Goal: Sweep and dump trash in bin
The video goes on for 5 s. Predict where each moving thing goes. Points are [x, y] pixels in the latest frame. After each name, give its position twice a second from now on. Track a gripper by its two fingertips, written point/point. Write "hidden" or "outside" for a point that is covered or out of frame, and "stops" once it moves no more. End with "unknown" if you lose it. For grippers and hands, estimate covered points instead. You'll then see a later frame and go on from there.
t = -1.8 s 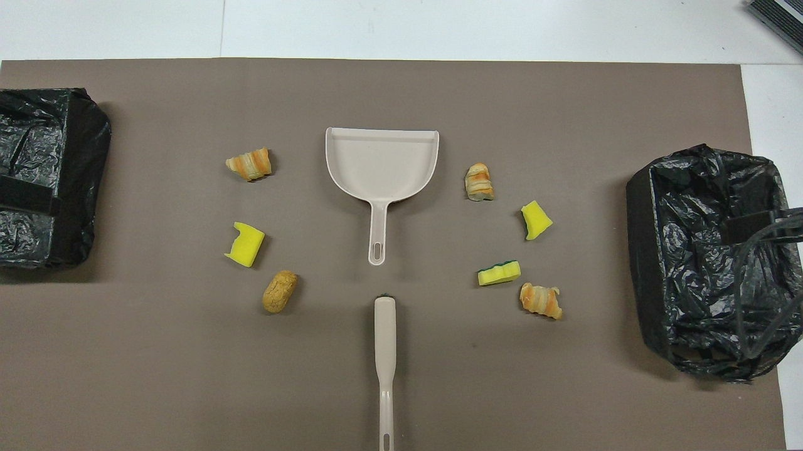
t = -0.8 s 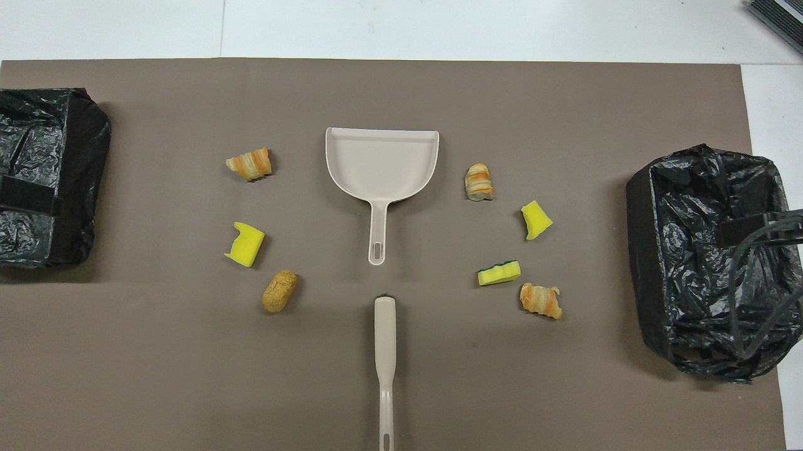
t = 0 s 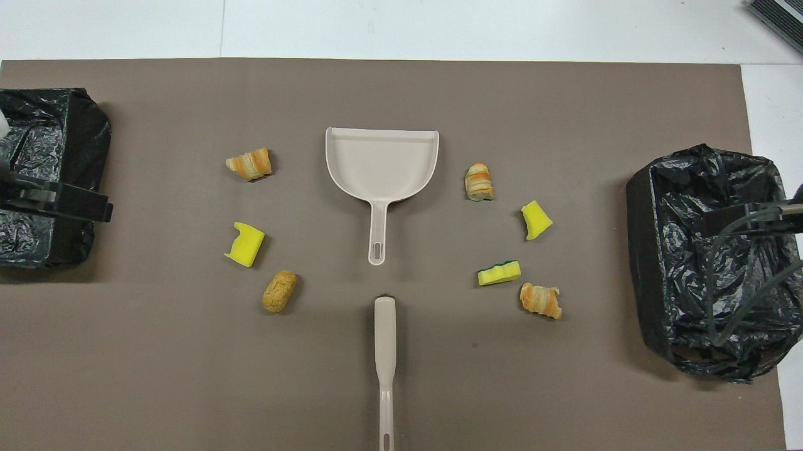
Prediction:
beige dustpan: [381, 183] [381, 183] [381, 183] [381, 183] [381, 183] [381, 183] [381, 183] [395, 183] [405, 186] [419, 213] [413, 232]
beige hand brush: [385, 375] [385, 375] [385, 375] [385, 375] [385, 375] [385, 375] [380, 371] [360, 356] [284, 257] [219, 144] [203, 119]
robot's left gripper: [128, 215]/[52, 201] [250, 258]/[180, 245] [372, 341]/[313, 332] [407, 389]/[357, 380] [406, 405]/[357, 397] [388, 403]/[372, 400] [378, 391]/[365, 389] [323, 347]/[309, 342] [241, 245]/[229, 237] [188, 149]/[178, 139] [170, 129]/[163, 118]
robot's right gripper: [773, 223]/[702, 225] [710, 193]/[643, 191] [634, 178]/[572, 169] [501, 191]/[449, 173] [418, 230]/[370, 218] [402, 239]/[358, 231] [390, 238]/[372, 235] [419, 219]/[402, 220] [473, 234]/[458, 246] [505, 226]/[499, 243] [482, 245]/[477, 262]

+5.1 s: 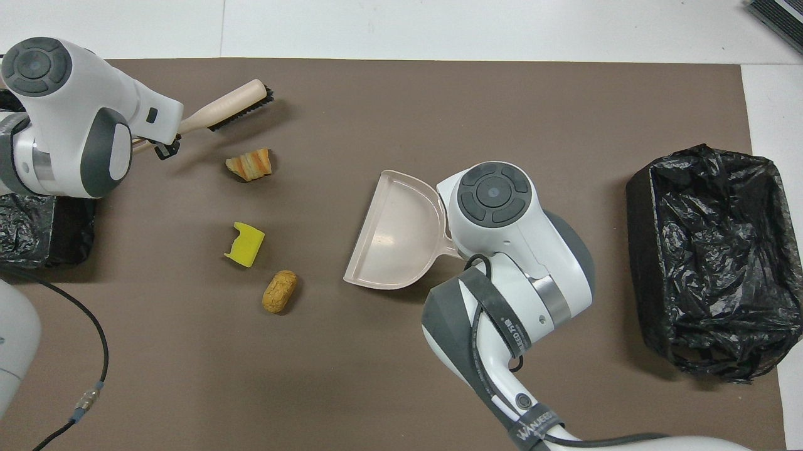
beige dustpan: [409, 236] [406, 240] [404, 243] [404, 244] stops
beige hand brush: [202, 120] [208, 172] [213, 212] [219, 234] [186, 263] [183, 307] [269, 307] [329, 299] [347, 282] [291, 239] [291, 243]
striped croissant piece: [250, 164] [255, 195] [260, 222] [270, 239] [271, 239] [272, 238] [287, 222] [313, 202] [313, 203] [315, 203] [328, 214]
notched yellow sponge piece: [245, 244] [245, 247] [245, 254] [247, 269] [247, 269] [250, 268] [280, 248] [344, 227] [372, 218] [377, 217] [377, 215]
brown oval bread roll: [280, 291] [280, 291] [280, 291] [280, 291] [280, 291] [281, 290] [295, 284] [350, 264] [392, 253] [400, 251] [401, 248]
robot's left gripper: [170, 137]/[164, 126] [170, 189]/[166, 178] [191, 243]/[186, 231] [172, 263]/[162, 253] [173, 309]/[158, 308] [226, 340]/[212, 344] [296, 318]/[284, 322] [362, 328]/[348, 330] [377, 315]/[363, 316] [271, 253]/[258, 252] [281, 263]/[269, 260]

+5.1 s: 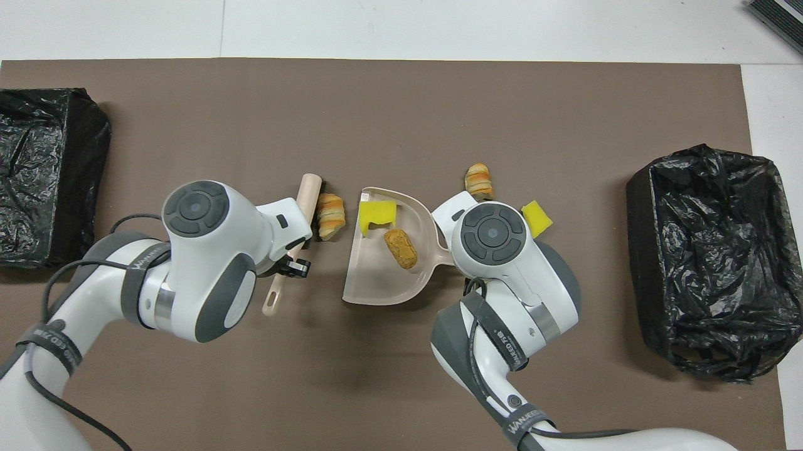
beige dustpan: [401, 249] [401, 249] [401, 249] [413, 243] [445, 227] [523, 218] [683, 212] [770, 248] [761, 253] [779, 247] [782, 218]
beige hand brush: [292, 244] [330, 278] hidden [316, 352] [329, 379] [347, 390] [363, 394] stops
striped croissant piece: [330, 215] [381, 266] [387, 273] [394, 268] [422, 253] [495, 246] [649, 240] [734, 273] [692, 273] stops
notched yellow sponge piece: [378, 214] [399, 223] [401, 224] [412, 217] [441, 201] [516, 192] [675, 185] [746, 217] [676, 218] [682, 210] [688, 210]
brown oval bread roll: [401, 248] [407, 251] [409, 253] [421, 246] [451, 231] [526, 223] [684, 218] [761, 249] [687, 246] stops
robot's left gripper: [290, 267]/[278, 264] [340, 322]/[328, 318] [333, 343]/[319, 340] [314, 372]/[300, 372] [348, 425]/[333, 425] [375, 432]/[361, 433] [375, 430]/[361, 431] [387, 411]/[346, 416] [359, 330]/[305, 330] [242, 249]/[180, 243] [136, 226]/[65, 217]
robot's right gripper: [475, 251]/[472, 267] [475, 251]/[472, 268] [475, 251]/[472, 268] [484, 245]/[480, 261] [537, 223]/[535, 240] [661, 205]/[657, 223] outside outside outside outside outside

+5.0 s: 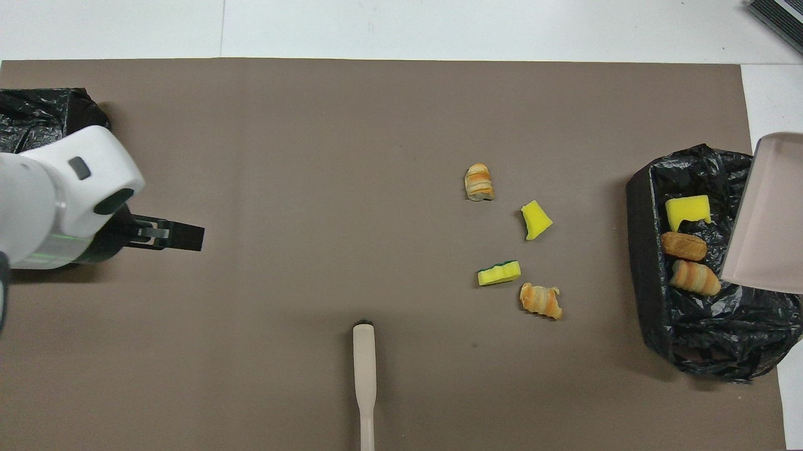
beige dustpan: [783, 219] [713, 133] [600, 129] [466, 156] [383, 184] [382, 188] stops
robot's left gripper: [137, 226]/[65, 217] [106, 199]/[32, 192] [97, 197]/[22, 190] [97, 198]/[23, 192] [94, 199]/[20, 193] [88, 198]/[14, 193] stops
robot's right gripper: outside [705, 205]/[680, 213] [515, 209]/[495, 209] [419, 231]/[400, 232] [393, 240]/[376, 240] [390, 242]/[373, 241] [391, 245]/[375, 245] [403, 243]/[364, 242] [417, 266]/[362, 265] [378, 378]/[324, 378] outside

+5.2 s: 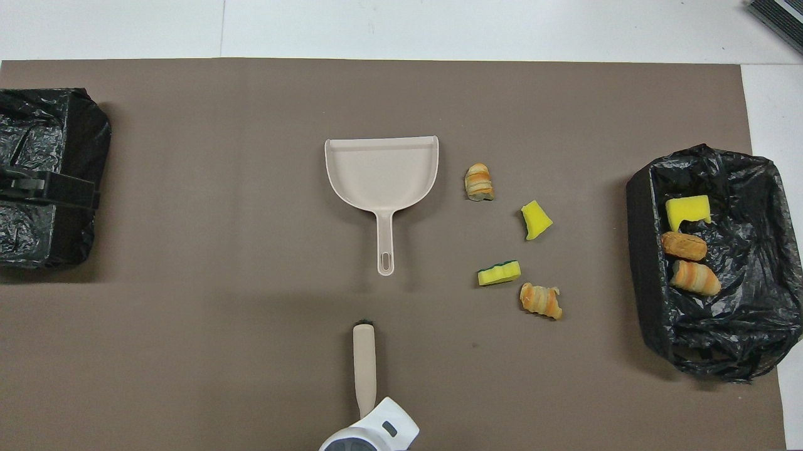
beige hand brush: [365, 395] [365, 395] [365, 393] [365, 387] [444, 345] [534, 302] [594, 281] [598, 282] [591, 276] [579, 270] [572, 267]
robot's left gripper: [87, 198]/[13, 193] [87, 198]/[13, 193] [87, 198]/[13, 193] [87, 198]/[13, 193] [86, 197]/[11, 192] [78, 195]/[3, 191] [103, 194]/[29, 186] [293, 191]/[233, 182] [395, 219]/[346, 214] [408, 235]/[369, 230] [374, 223]/[358, 218]
robot's right gripper: outside outside outside [372, 444]/[358, 444] [438, 417]/[422, 416] [550, 355]/[532, 355] [620, 334]/[603, 335] [619, 331]/[602, 333] [607, 321]/[592, 323] [599, 312]/[585, 314] [594, 309]/[579, 312]

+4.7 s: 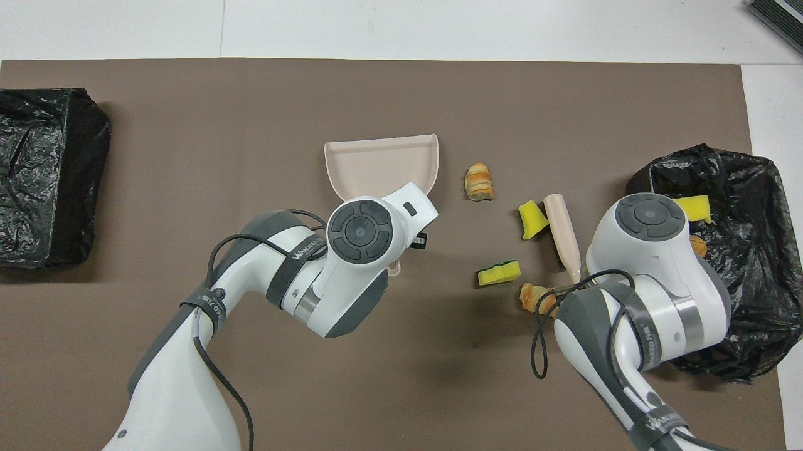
beige dustpan: [384, 189] [374, 174] [349, 189] [346, 193] [347, 216] [350, 231] [355, 249] [356, 254] [355, 254] [352, 254] [346, 250]
beige hand brush: [572, 268] [572, 266] [579, 263] [580, 264] [584, 309] [575, 327] [499, 313] [448, 302] [415, 293] [451, 288] [563, 224]
yellow and green sponge piece: [498, 273] [498, 273] [498, 273] [498, 273] [498, 273] [498, 273] [457, 258] [416, 246] [378, 226] [368, 222] [362, 217]
striped croissant piece: [541, 301] [541, 301] [541, 301] [541, 301] [541, 301] [541, 301] [466, 289] [424, 279] [363, 258] [345, 253] [340, 249]
robot's left gripper: [401, 234]/[377, 232] [345, 221]/[330, 213] [293, 227]/[284, 212] [281, 233]/[278, 216] [287, 233]/[285, 216] [289, 241]/[289, 225] [291, 253]/[292, 236] [290, 253]/[291, 236] [288, 254]/[289, 237] [285, 253]/[286, 237] [278, 250]/[279, 233]
robot's right gripper: [594, 310]/[580, 313] [596, 308]/[582, 310] [603, 309]/[589, 312] [606, 315]/[590, 317] [604, 363]/[588, 362] [566, 373]/[552, 372] [499, 360]/[485, 360] [452, 353]/[439, 354] [408, 343]/[395, 343] [474, 343]/[460, 345] [598, 268]/[584, 273]

